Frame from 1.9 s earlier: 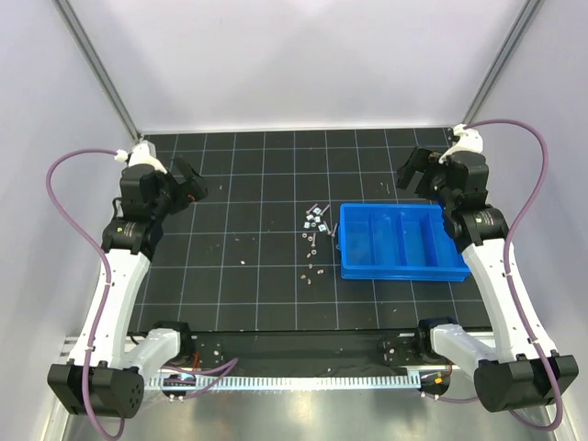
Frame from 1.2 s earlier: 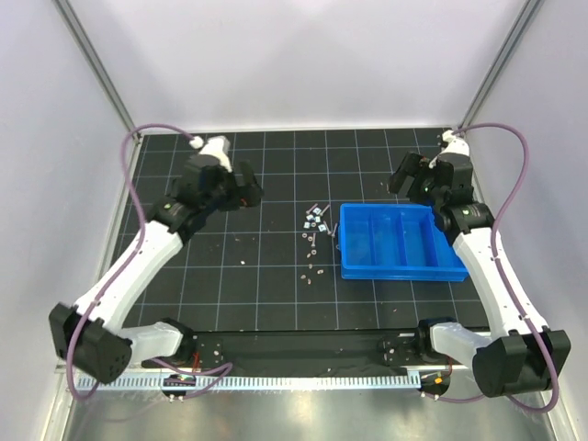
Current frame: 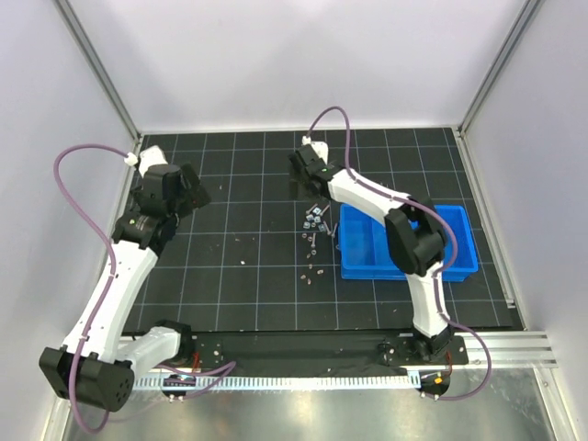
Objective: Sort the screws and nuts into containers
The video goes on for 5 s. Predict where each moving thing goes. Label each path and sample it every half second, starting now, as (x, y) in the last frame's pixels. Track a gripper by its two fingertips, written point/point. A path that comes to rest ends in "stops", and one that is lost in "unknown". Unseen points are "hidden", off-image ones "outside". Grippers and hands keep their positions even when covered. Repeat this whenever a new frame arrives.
silver screw: (311, 209) (311, 209) (311, 209) (310, 209) hidden hidden hidden hidden hidden hidden (451, 258)
robot's left gripper: (168, 207)/(200, 191) (172, 215)/(204, 202) (172, 215)/(204, 202) (171, 215)/(204, 202) (170, 215)/(203, 202) (172, 215)/(205, 202) (175, 214)/(208, 202) (175, 215)/(208, 202) (176, 215)/(209, 203) stops
robot's right gripper: (298, 196)/(322, 195) (301, 197)/(318, 198) (304, 205)/(317, 205) (307, 207)/(315, 207) (311, 207)/(311, 207) (347, 167)/(347, 167) (446, 217)/(446, 217) (442, 217)/(464, 231) (327, 171)/(355, 175) (315, 199)/(330, 200) (321, 200)/(334, 203)

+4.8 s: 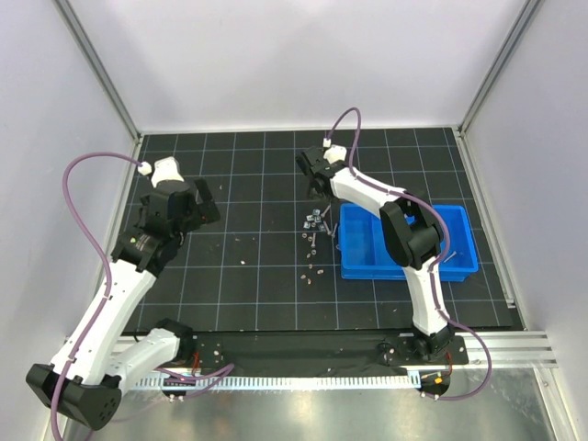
robot's right gripper: (319, 196)/(332, 199) (322, 204)/(333, 206) (326, 206)/(327, 207) (324, 185)/(324, 185) (447, 197)/(447, 197) (455, 229)/(460, 232) (364, 183)/(391, 188) (308, 218)/(323, 217) (314, 235)/(322, 235) (313, 237)/(318, 237) (315, 236)/(318, 236)

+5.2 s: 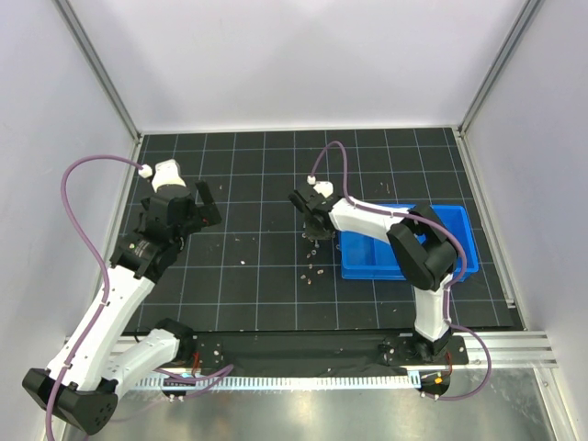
silver screw: (316, 241) (316, 242) (316, 242) (316, 242) (317, 242) hidden (451, 233) (446, 247) hidden hidden hidden
robot's right gripper: (316, 237)/(320, 237) (309, 240)/(328, 240) (311, 238)/(330, 239) (314, 239)/(326, 239) (319, 238)/(319, 238) (413, 176)/(413, 176) (458, 229)/(460, 230) (374, 184)/(400, 189) (314, 218)/(325, 216) (323, 209)/(328, 208) (330, 223)/(333, 222)

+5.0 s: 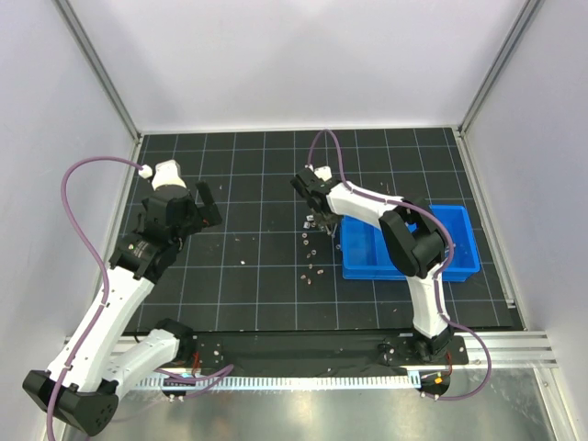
silver screw: (327, 228) (326, 230) (325, 230) (326, 230) (326, 230) (325, 231) (336, 231) (380, 233) (423, 236) (449, 244) hidden
robot's right gripper: (331, 222)/(333, 221) (329, 226)/(333, 225) (324, 223)/(329, 222) (326, 227)/(329, 226) (325, 231)/(329, 230) (324, 230)/(330, 229) (322, 229)/(322, 229) (320, 202)/(321, 202) (453, 218)/(453, 218) (444, 226)/(464, 239) (322, 195)/(347, 197)

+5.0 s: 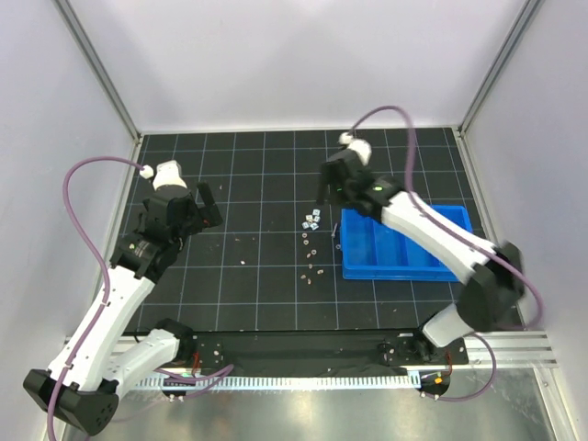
silver screw: (334, 230) (334, 230) (334, 230) (334, 230) (332, 232) hidden (459, 242) (458, 249) hidden hidden (456, 245)
robot's left gripper: (181, 217)/(215, 207) (180, 216)/(215, 206) (180, 216)/(215, 206) (181, 216)/(215, 206) (181, 216)/(215, 207) (181, 216)/(215, 206) (182, 216)/(216, 207) (184, 216)/(218, 207) (190, 216)/(224, 208) stops
robot's right gripper: (322, 195)/(347, 198) (314, 225)/(335, 225) (326, 223)/(341, 224) (330, 228)/(340, 229) (332, 228)/(333, 228) (328, 199)/(328, 200) (463, 218)/(463, 218) (454, 232)/(469, 246) (358, 181)/(387, 186) (305, 206)/(328, 205) (308, 208)/(326, 208)

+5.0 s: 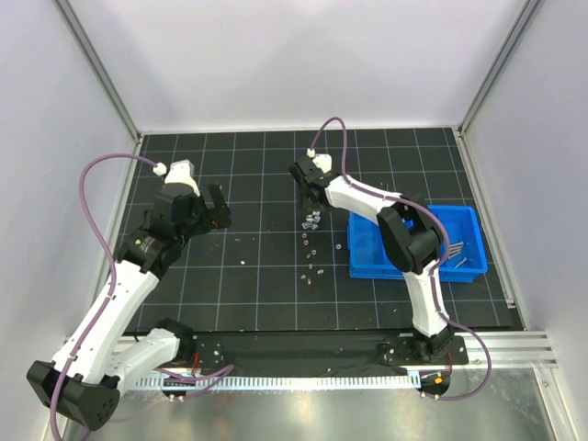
silver square nut: (316, 211) (316, 211) (315, 211) hidden hidden hidden hidden hidden hidden hidden (418, 232)
robot's right gripper: (308, 208)/(326, 208) (311, 211)/(324, 212) (314, 211)/(319, 211) (337, 178)/(343, 179) (425, 216)/(430, 219) (411, 215)/(435, 227) (303, 201)/(327, 200) (294, 216)/(313, 212) (299, 217)/(315, 214) (306, 217)/(311, 216) (376, 164)/(382, 166)

